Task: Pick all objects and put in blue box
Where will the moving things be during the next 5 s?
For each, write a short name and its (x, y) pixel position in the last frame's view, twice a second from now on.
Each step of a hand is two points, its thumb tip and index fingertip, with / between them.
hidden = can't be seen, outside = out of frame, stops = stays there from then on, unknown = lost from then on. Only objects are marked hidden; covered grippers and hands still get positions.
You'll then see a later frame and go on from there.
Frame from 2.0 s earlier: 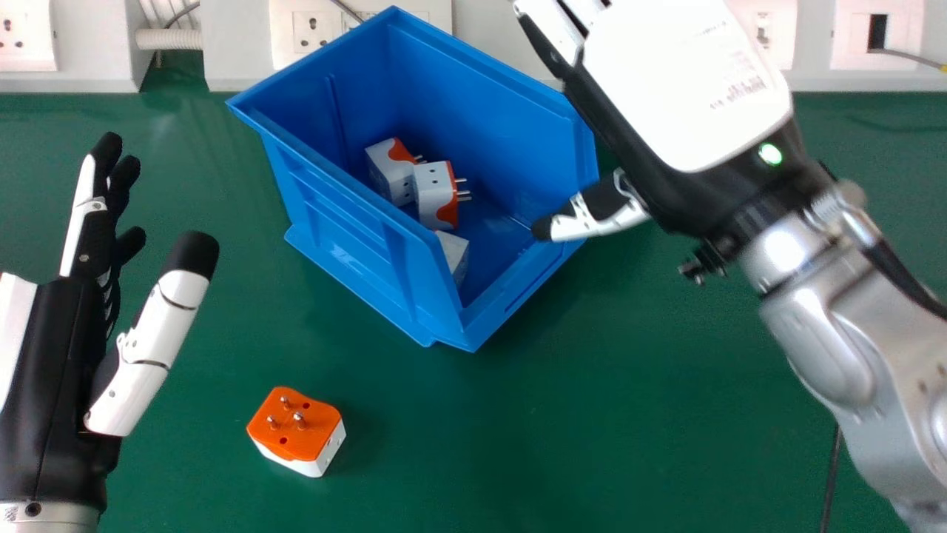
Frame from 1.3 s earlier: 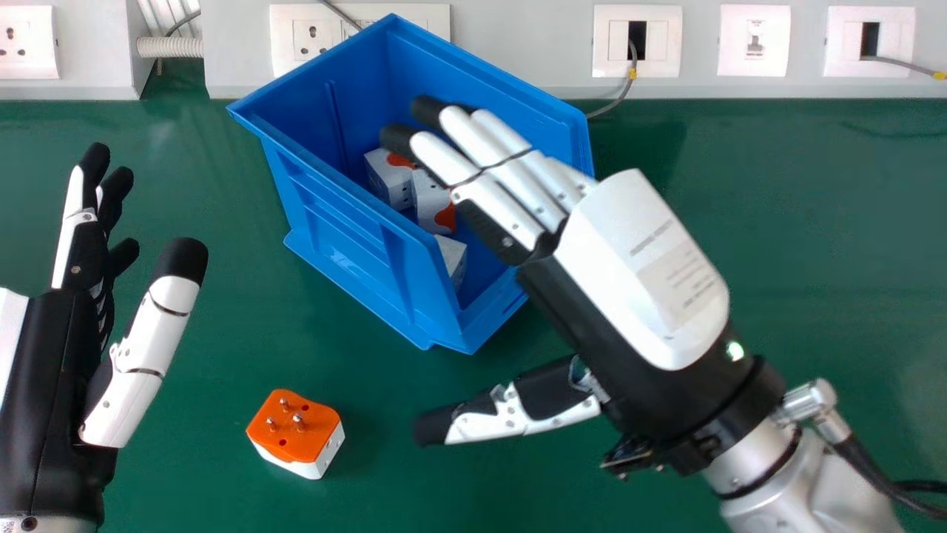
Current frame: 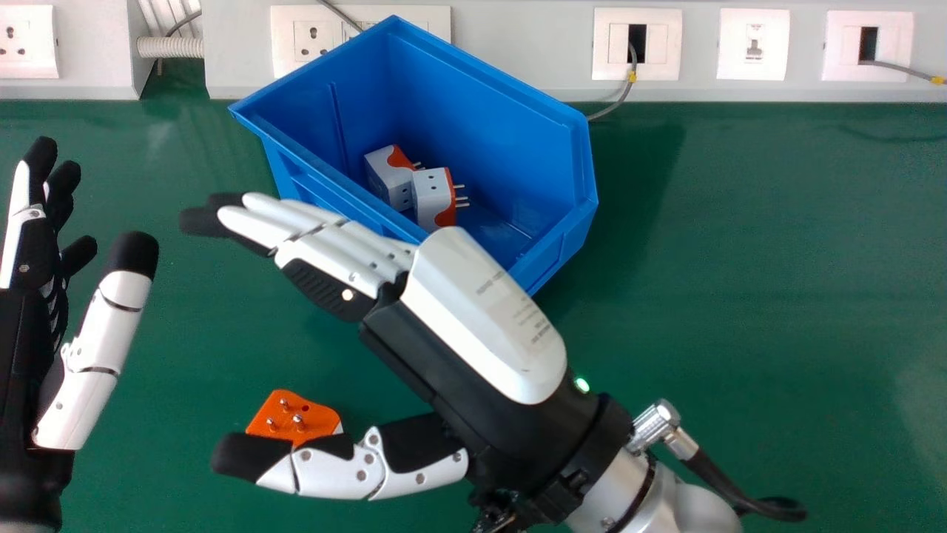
left robot hand: (139, 240)/(44, 144) (124, 237)/(33, 129) (120, 240)/(33, 135) (119, 245)/(34, 142) (121, 240)/(34, 133) (121, 240)/(33, 133) (121, 243)/(33, 138) (127, 242)/(37, 132) (136, 237)/(41, 123) stops
right robot hand: (219, 456)/(186, 222) (231, 484)/(200, 299) (232, 503)/(216, 339) (308, 522)/(211, 348) (365, 523)/(178, 382) (365, 508)/(164, 389) (372, 502)/(170, 397) (384, 505)/(194, 410) (392, 511)/(210, 426) (391, 511)/(222, 431) (381, 506)/(246, 444)

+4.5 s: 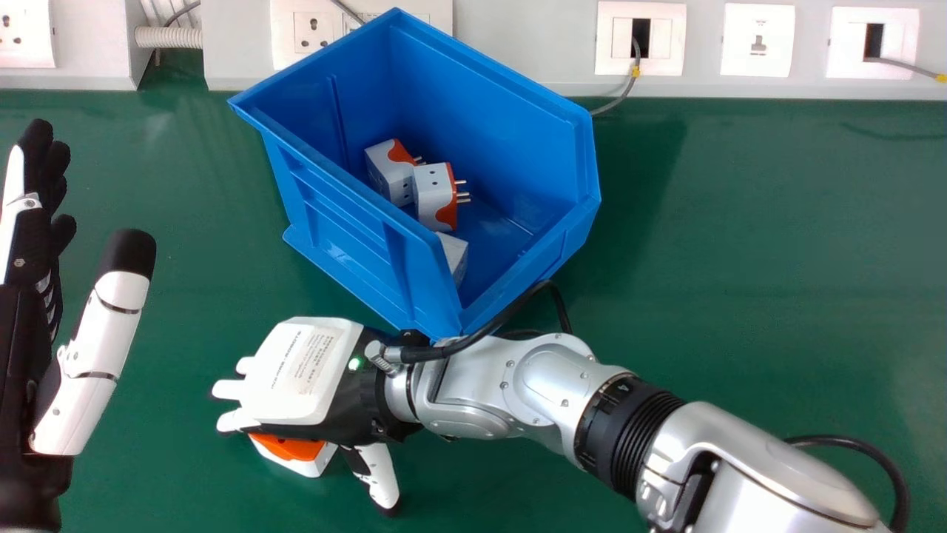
white and orange plug adapter: (294, 432) (301, 429) (308, 426) (400, 450) (433, 433) stops
left robot hand: (136, 237)/(40, 126) (135, 236)/(38, 127) (133, 235)/(37, 127) (133, 232)/(34, 121) (131, 235)/(33, 124) (133, 234)/(33, 123) (135, 236)/(37, 128) (139, 232)/(44, 124) (142, 227)/(50, 118) (149, 227)/(59, 123) (159, 217)/(67, 113)
right robot hand: (391, 511)/(222, 431) (381, 506)/(246, 444) (371, 500)/(269, 457) (368, 512)/(296, 468) (361, 505)/(295, 465) (358, 502)/(298, 464) (354, 487)/(286, 447) (400, 479)/(265, 424) (459, 475)/(243, 400) (500, 419)/(294, 375) (503, 449)/(324, 407)

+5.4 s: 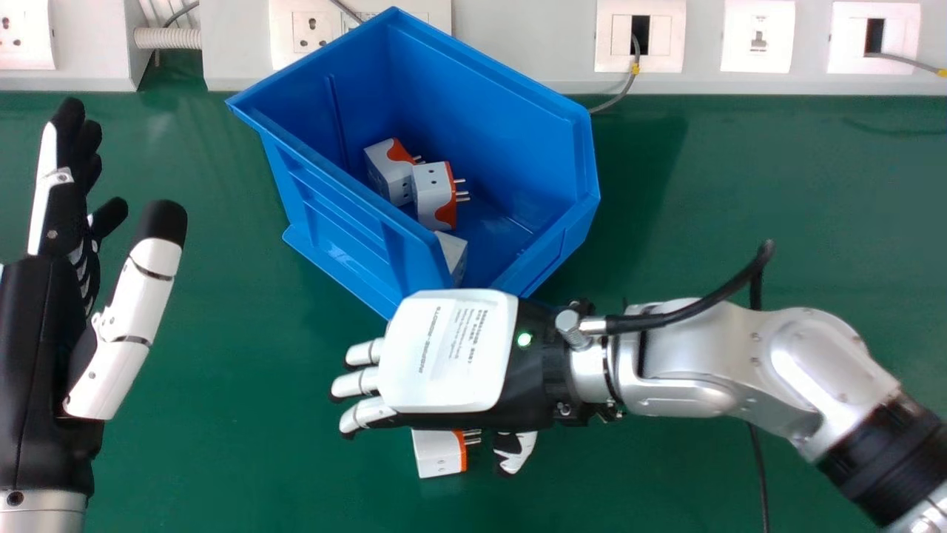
white and orange plug adapter: (440, 429) (440, 429) (440, 429) (440, 429) (440, 429) (440, 428) (441, 427) (442, 425) (425, 428) (410, 453) (437, 452)
left robot hand: (167, 209)/(73, 105) (163, 204)/(67, 104) (149, 204)/(52, 101) (138, 209)/(42, 103) (140, 209)/(44, 99) (143, 207)/(47, 95) (145, 205)/(48, 92) (148, 202)/(50, 89) (147, 200)/(50, 89) (147, 203)/(50, 92) (138, 203)/(44, 94)
right robot hand: (505, 472)/(348, 434) (497, 484)/(357, 449) (493, 477)/(367, 444) (506, 465)/(384, 442) (513, 463)/(399, 442) (507, 461)/(405, 440) (494, 459)/(406, 437) (481, 456)/(407, 434) (460, 462)/(386, 436) (444, 494)/(366, 456) (463, 504)/(392, 441)

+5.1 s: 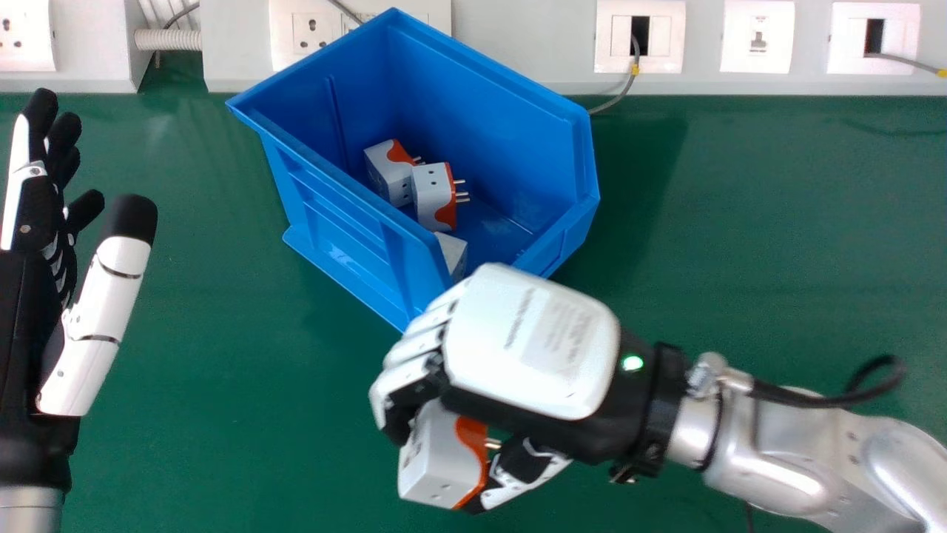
white and orange plug adapter: (444, 450) (533, 350) (535, 230) (475, 159) (451, 148) (451, 166) (455, 201) (458, 222) (454, 223) (447, 220) (442, 220)
left robot hand: (136, 203)/(43, 95) (140, 202)/(45, 96) (146, 201)/(46, 95) (149, 203)/(42, 92) (141, 207)/(34, 93) (127, 211)/(26, 99) (122, 217)/(25, 109) (122, 220)/(23, 112) (124, 219)/(25, 110) (128, 218)/(30, 109) (130, 217)/(33, 108)
right robot hand: (469, 505)/(400, 437) (539, 415)/(494, 325) (528, 297)/(503, 198) (466, 221)/(447, 126) (447, 202)/(425, 118) (453, 211)/(429, 139) (460, 240)/(436, 173) (461, 261)/(439, 194) (457, 264)/(432, 196) (452, 263)/(422, 193) (450, 264)/(412, 174)

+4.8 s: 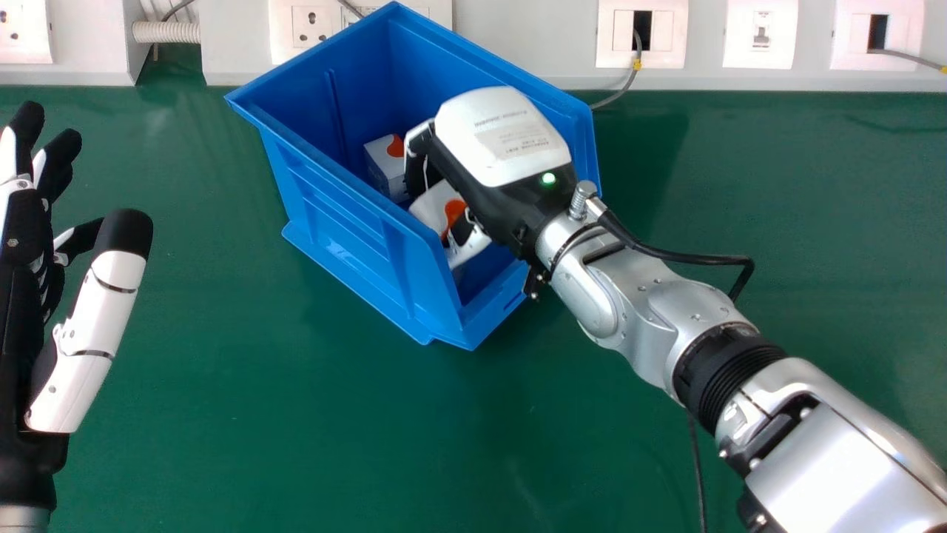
white and orange plug adapter: (442, 218) (442, 224) (441, 231) stops
left robot hand: (130, 218)/(33, 108) (130, 216)/(33, 107) (130, 215)/(33, 107) (136, 216)/(37, 105) (141, 210)/(40, 98) (145, 212)/(50, 99) (163, 240)/(76, 140) (180, 265)/(98, 176) (191, 278)/(108, 188) (203, 292)/(118, 200) (201, 285)/(118, 199)
right robot hand: (448, 262)/(416, 191) (454, 267)/(407, 148) (459, 273)/(398, 105) (451, 237)/(371, 40) (490, 249)/(363, 46) (553, 301)/(482, 71) (585, 292)/(604, 134) (623, 281)/(707, 182) (691, 257)/(737, 177) (759, 234)/(767, 172) (759, 232)/(771, 171)

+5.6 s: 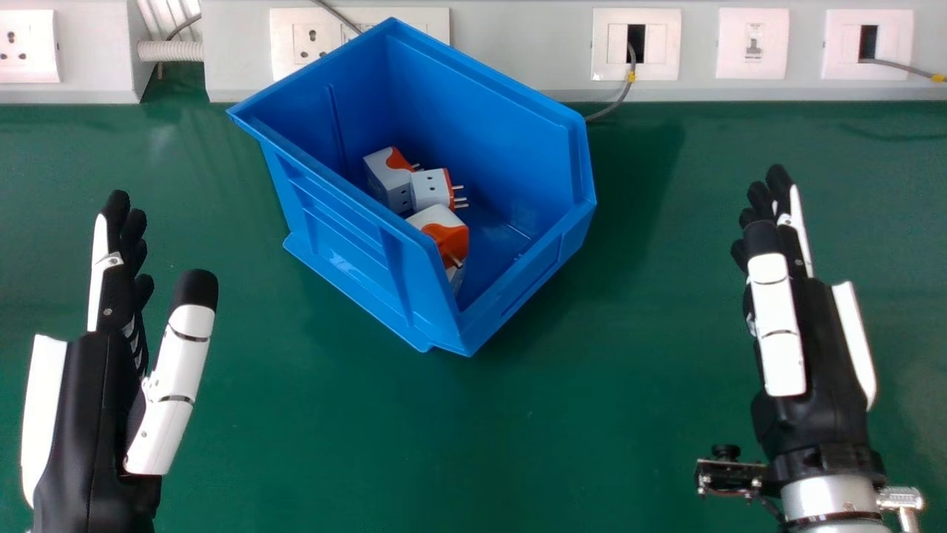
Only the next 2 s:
left robot hand: (200, 277)/(118, 197) (198, 291)/(117, 209) (191, 296)/(111, 213) stops
right robot hand: (759, 230)/(777, 170) (764, 227)/(784, 168) (772, 228)/(795, 170) (773, 230)/(798, 172) (774, 232)/(802, 175)

